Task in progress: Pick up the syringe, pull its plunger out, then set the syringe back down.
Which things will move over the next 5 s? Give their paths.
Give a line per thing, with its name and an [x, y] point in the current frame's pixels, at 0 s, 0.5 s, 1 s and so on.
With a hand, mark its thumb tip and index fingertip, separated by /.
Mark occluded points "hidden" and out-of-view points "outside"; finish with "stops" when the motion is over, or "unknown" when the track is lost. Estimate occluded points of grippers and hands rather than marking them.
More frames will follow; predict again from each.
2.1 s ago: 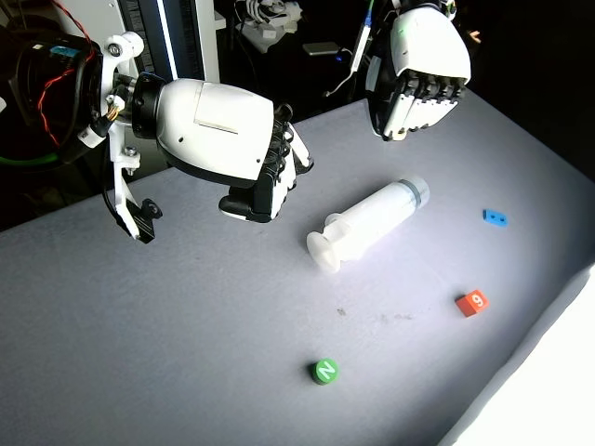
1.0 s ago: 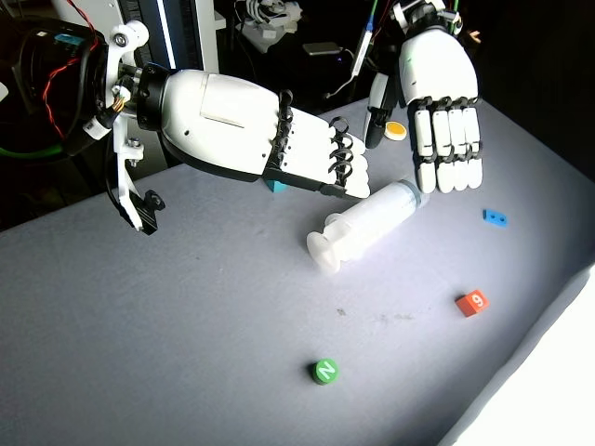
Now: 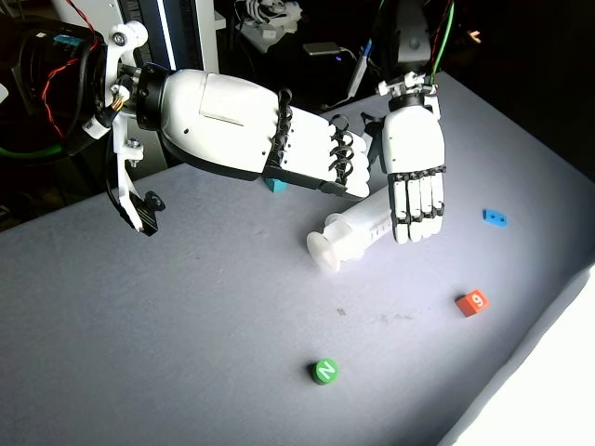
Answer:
large translucent syringe: [368, 223] [368, 223] [368, 222] [365, 219] [366, 214] [379, 194] [391, 181] [395, 179] stops
left robot hand: [291, 154]/[363, 147] [289, 156]/[361, 148] [289, 155]/[364, 146] [289, 153]/[369, 146] [294, 153]/[372, 148] [309, 154]/[383, 177] [328, 170]/[407, 205] [341, 184]/[425, 219] [344, 190]/[424, 226] [340, 195]/[409, 242] [342, 192]/[406, 251]
right robot hand: [362, 176]/[402, 242] [355, 192]/[397, 256] [350, 200]/[391, 260] [353, 199]/[381, 251] [355, 194]/[374, 232] [362, 174]/[383, 219] [366, 167]/[397, 213] [370, 167]/[406, 208] stops

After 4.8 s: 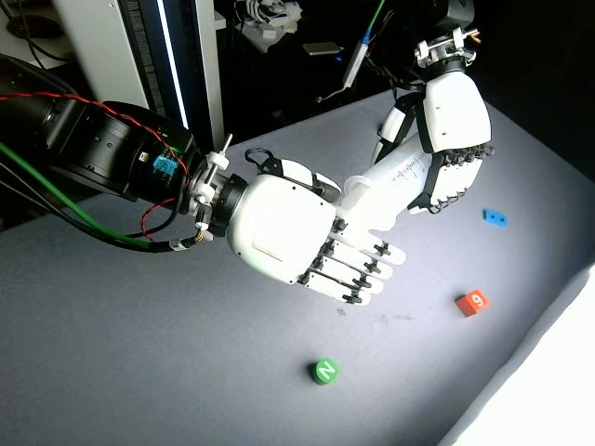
large translucent syringe: [396, 177] [396, 177] [396, 177] [396, 177] [397, 174] [393, 172] [388, 171] [382, 174] [372, 179] [361, 185] [354, 191]
left robot hand: [339, 197]/[403, 259] [345, 184]/[409, 239] [340, 190]/[393, 240] [336, 194]/[379, 240] [336, 189]/[373, 236] [332, 186]/[371, 234] [323, 184]/[364, 234] [309, 188]/[350, 240] [291, 194]/[330, 249] [272, 200]/[309, 259] [257, 208]/[294, 271]
right robot hand: [375, 167]/[410, 210] [375, 167]/[410, 209] [375, 167]/[409, 209] [375, 167]/[409, 209] [378, 163]/[410, 207] [375, 161]/[408, 206] [371, 159]/[405, 206] stops

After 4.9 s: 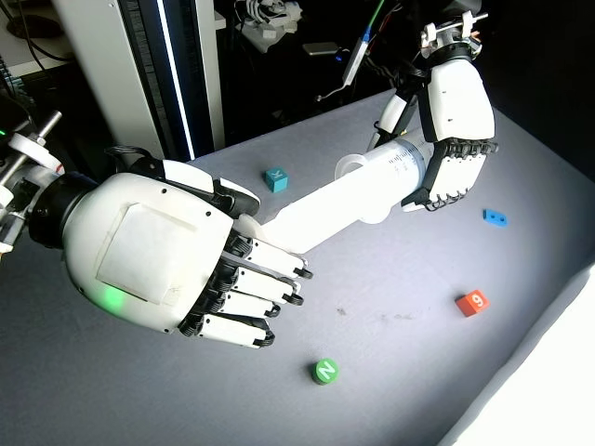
large translucent syringe: [353, 190] [355, 195] [360, 201] [371, 210] [369, 213] [363, 215] [356, 216] [349, 216] [352, 216] [352, 216] [369, 234]
left robot hand: [258, 206]/[293, 268] [256, 215]/[300, 284] [258, 215]/[310, 309] [264, 198]/[323, 348] [265, 200]/[322, 351] [264, 203]/[322, 350] [265, 203]/[323, 347] [265, 203]/[324, 345] [267, 205]/[327, 344] stops
right robot hand: [371, 156]/[403, 206] [374, 158]/[408, 206] [379, 160]/[414, 206] [387, 163]/[425, 205] [385, 167]/[422, 210] [379, 174]/[413, 216] [367, 181]/[398, 218] [356, 187]/[384, 221] [355, 189]/[384, 220] [354, 190]/[383, 220] [350, 193]/[417, 241]

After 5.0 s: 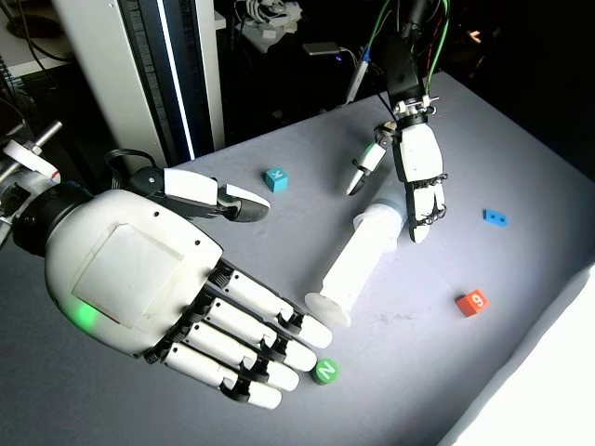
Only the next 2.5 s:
left robot hand: [269, 206]/[328, 341] [267, 202]/[335, 326] [265, 196]/[346, 299] [265, 192]/[358, 258] [276, 203]/[343, 241] [288, 214]/[329, 223]
right robot hand: [350, 193]/[417, 241] [349, 192]/[422, 242] [352, 186]/[434, 240] [358, 171]/[450, 230] [356, 150]/[429, 207] [354, 129]/[408, 184]

